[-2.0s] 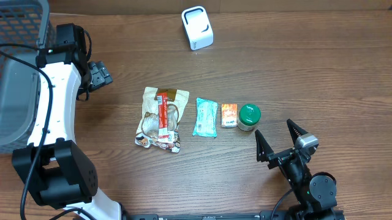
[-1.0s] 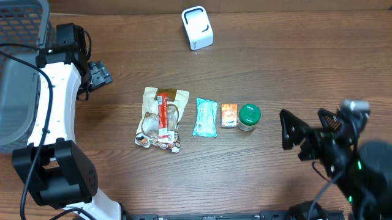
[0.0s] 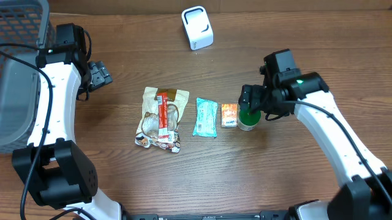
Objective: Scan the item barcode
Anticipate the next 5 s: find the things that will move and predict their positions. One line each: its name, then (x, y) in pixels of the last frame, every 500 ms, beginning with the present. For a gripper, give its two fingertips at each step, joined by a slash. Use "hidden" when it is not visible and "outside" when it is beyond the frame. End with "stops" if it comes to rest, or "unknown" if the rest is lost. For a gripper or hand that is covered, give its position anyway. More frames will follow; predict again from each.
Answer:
green-lidded jar: (249, 117) (249, 117) (249, 117) (250, 119) (251, 120) (252, 122) (252, 122) (252, 122) (254, 122) (254, 123) (257, 125)
robot's right gripper: (240, 102)/(267, 106) (237, 104)/(263, 107) (238, 112)/(263, 114) (242, 118)/(262, 119) (243, 120)/(267, 121) (244, 123)/(266, 124) (244, 124)/(267, 125) (242, 122)/(267, 122) (244, 126)/(266, 126) (245, 125)/(267, 126) (249, 124)/(266, 123)

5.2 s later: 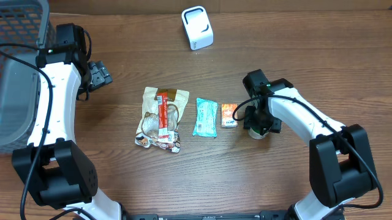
green-lidded jar: (259, 126) (257, 125) (252, 121) (232, 108) (217, 102) (212, 100) (220, 96) (233, 71) (231, 28) (222, 8) (206, 9)
robot's right gripper: (250, 125)/(268, 128) (245, 125)/(266, 127) (246, 125)/(265, 126) (219, 101)/(234, 112) (206, 93)/(215, 111) (202, 93)/(211, 111) (214, 90)/(224, 107) (224, 80)/(240, 87) (225, 27)/(245, 27) (212, 8)/(232, 6) (199, 7)/(215, 5)

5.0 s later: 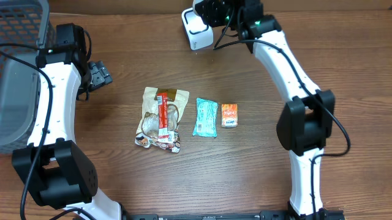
green-lidded jar: (206, 9) (199, 9) (193, 9) (192, 7) hidden (251, 17) (231, 29) (210, 40) (201, 51) (237, 61) (272, 70)
robot's right gripper: (199, 7)/(215, 5) (194, 1)/outside (187, 6)/(201, 6) (185, 7)/(199, 6) outside (245, 18)/(261, 22) (210, 45)/(227, 44) (193, 52)/(208, 51) (188, 46)/(203, 45) (188, 48)/(203, 47) (234, 56)/(251, 59)

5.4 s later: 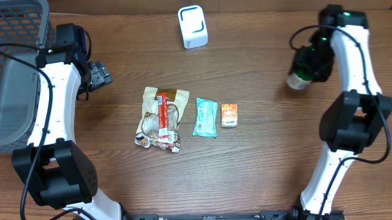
green-lidded jar: (301, 77) (306, 88) (312, 99) hidden hidden hidden hidden (313, 101) (313, 101) (313, 101) hidden
small orange tissue pack: (229, 115) (229, 115) (229, 115) (229, 115) (229, 115) (233, 114) (242, 113) (251, 111) stops
robot's right gripper: (294, 74)/(311, 81) (308, 81)/(326, 89) (295, 96)/(322, 106) (303, 68)/(331, 80) (265, 78)/(268, 79) (224, 108)/(227, 108) (225, 121)/(228, 121) (248, 116)/(251, 115) (249, 91)/(263, 92) (252, 83)/(261, 88) (244, 94)/(252, 98)

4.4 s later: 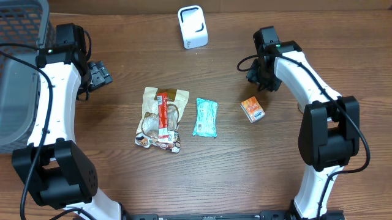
small orange tissue pack: (252, 110) (252, 111) (251, 121) (252, 126) (255, 127) stops
robot's right gripper: (254, 81)/(264, 85) (246, 92)/(254, 96) (233, 108)/(242, 111) (230, 120)/(241, 122) (233, 127)/(244, 129) (237, 131)/(247, 132) (246, 118)/(258, 119) (264, 111)/(275, 113) (261, 117)/(269, 119) (261, 124)/(266, 125) (261, 125)/(264, 125)

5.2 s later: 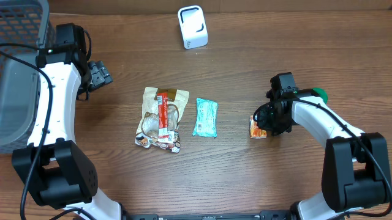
small orange tissue pack: (258, 127) (257, 127) (256, 128) (256, 128) (247, 121) (236, 111) (245, 104) (248, 103) (249, 77) (249, 45) (250, 19)
robot's right gripper: (261, 125)/(264, 125) (260, 126)/(262, 126) (259, 128)/(263, 129) (258, 129)/(263, 130) (256, 129)/(256, 129) (235, 117)/(235, 117) (251, 109)/(251, 109) (252, 109)/(252, 109) (260, 114)/(260, 114) (270, 71)/(270, 71) (248, 23)/(248, 23)

